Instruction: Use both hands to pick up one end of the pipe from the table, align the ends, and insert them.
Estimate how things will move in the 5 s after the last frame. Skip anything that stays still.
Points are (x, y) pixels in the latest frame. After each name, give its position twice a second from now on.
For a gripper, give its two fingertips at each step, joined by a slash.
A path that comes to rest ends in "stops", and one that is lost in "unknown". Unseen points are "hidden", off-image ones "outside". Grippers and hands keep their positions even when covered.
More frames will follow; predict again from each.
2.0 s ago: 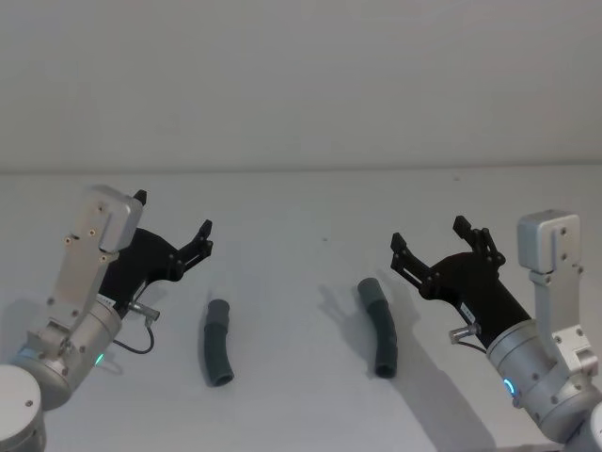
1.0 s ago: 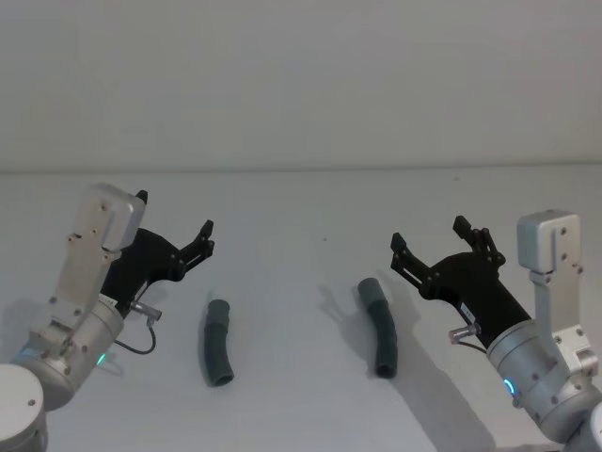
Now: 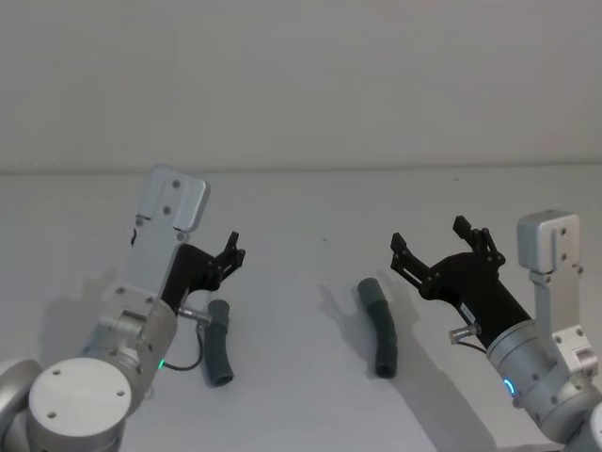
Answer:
robot's left gripper: (165, 211)/(232, 236) (159, 245)/(227, 266) (169, 266)/(233, 287) (181, 268)/(240, 290) (191, 271)/(250, 295) (197, 286)/(257, 310) (195, 305)/(256, 327) (194, 313)/(255, 334) (193, 319)/(254, 339) (208, 321)/(247, 333) (211, 332)/(231, 337)

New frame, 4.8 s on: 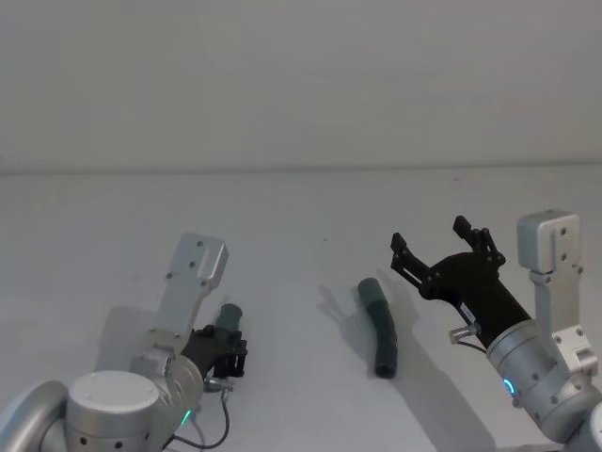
gray hose with white connector: (221, 341) (222, 319) (223, 297) (226, 261) (224, 237) (215, 231) (201, 250) (195, 257) (193, 260) stops
robot's left gripper: (213, 330)/(234, 335) (209, 332)/(229, 337) (214, 291)/(234, 298) (225, 245)/(243, 255) (229, 220)/(244, 235) (223, 218)/(233, 236) (208, 241)/(211, 260) (194, 254)/(195, 273) stops
robot's right gripper: (396, 236)/(457, 218) (396, 236)/(457, 218) (396, 236)/(457, 218) (396, 236)/(457, 218) (396, 236)/(457, 218) (396, 236)/(457, 218) (396, 236)/(457, 218) (396, 236)/(457, 218) (396, 236)/(457, 218) (372, 233)/(432, 208) (341, 254)/(401, 226)

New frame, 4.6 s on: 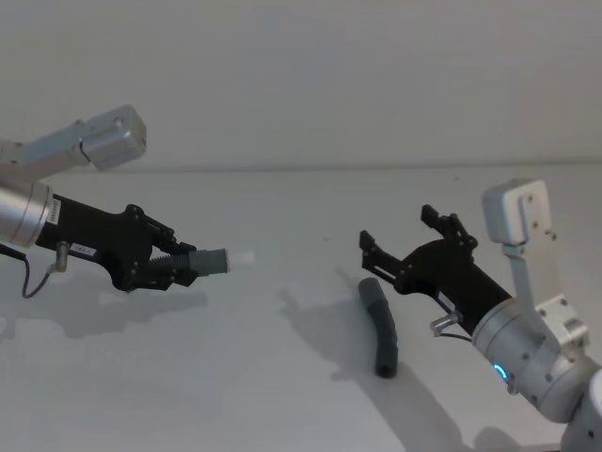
gray hose with wide socket: (383, 327) (383, 327) (383, 327) (383, 327) (383, 327) (383, 327) (383, 327) (383, 327) (383, 327) (381, 328) (370, 331)
robot's right gripper: (362, 235)/(422, 208) (340, 259)/(401, 233) (354, 283)/(418, 265) (352, 309)/(415, 290) (353, 313)/(414, 293) (357, 307)/(415, 288) (359, 312)/(417, 295) (359, 313)/(416, 298) (361, 313)/(411, 300) (372, 312)/(394, 307) (363, 318)/(373, 315)

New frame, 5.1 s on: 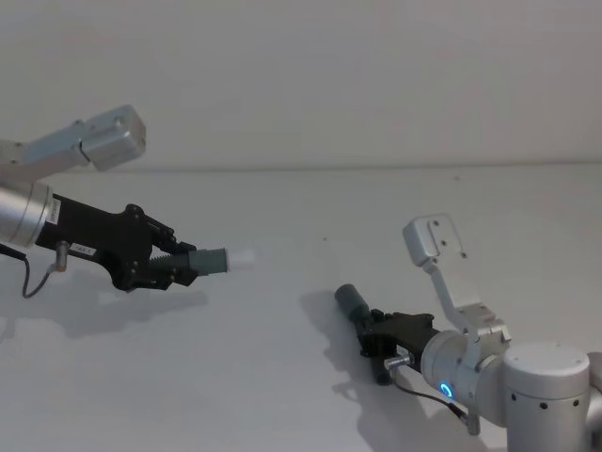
robot's right gripper: (361, 317)/(371, 315) (359, 296)/(361, 295) (348, 268)/(350, 267) (339, 242)/(340, 240) (352, 210)/(366, 189) (366, 215)/(406, 174) (366, 246)/(415, 206) (356, 269)/(407, 233) (344, 287)/(394, 253) (339, 307)/(388, 274) (336, 316)/(385, 286)

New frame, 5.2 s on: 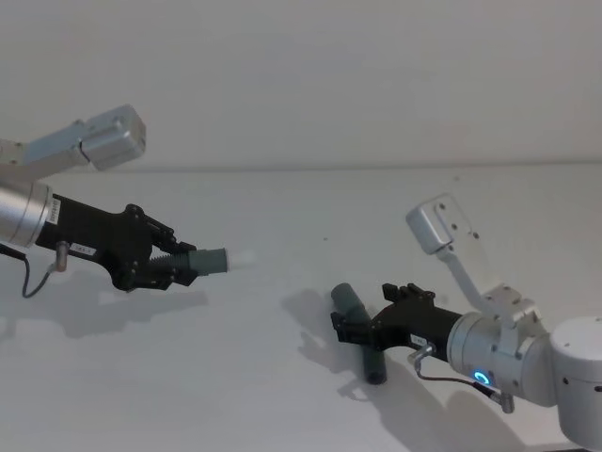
gray hose with wide socket: (363, 331) (363, 331) (363, 331) (363, 331) (363, 331) (363, 331) (362, 330) (359, 326) (356, 312) (353, 284) (349, 257)
robot's right gripper: (334, 318)/(383, 288) (334, 327)/(382, 297) (333, 328)/(381, 300) (333, 332)/(381, 304) (334, 331)/(382, 304) (339, 328)/(377, 307) (349, 321)/(365, 312) (344, 315)/(355, 309) (342, 306)/(352, 299) (338, 273)/(348, 265) (333, 251)/(341, 239)

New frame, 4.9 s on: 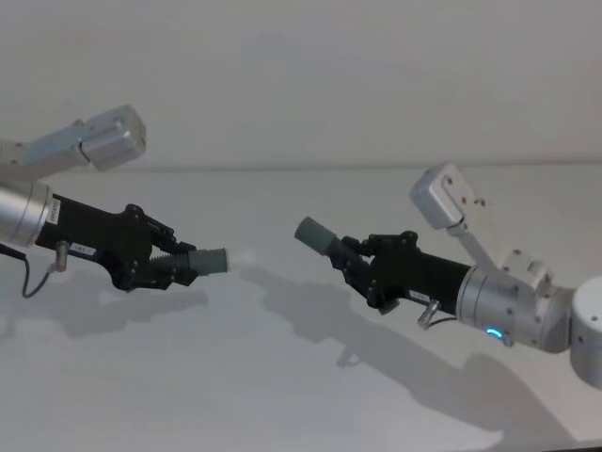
gray hose with wide socket: (350, 261) (355, 251) (370, 251) (368, 256) (355, 264) (342, 272) (332, 276) (329, 275) stops
robot's right gripper: (334, 254)/(342, 243) (336, 245)/(341, 231) (360, 249)/(362, 233) (372, 260)/(373, 244) (353, 269)/(354, 253) (334, 277)/(334, 261) (322, 280)/(322, 264) (320, 280)/(320, 264) stops

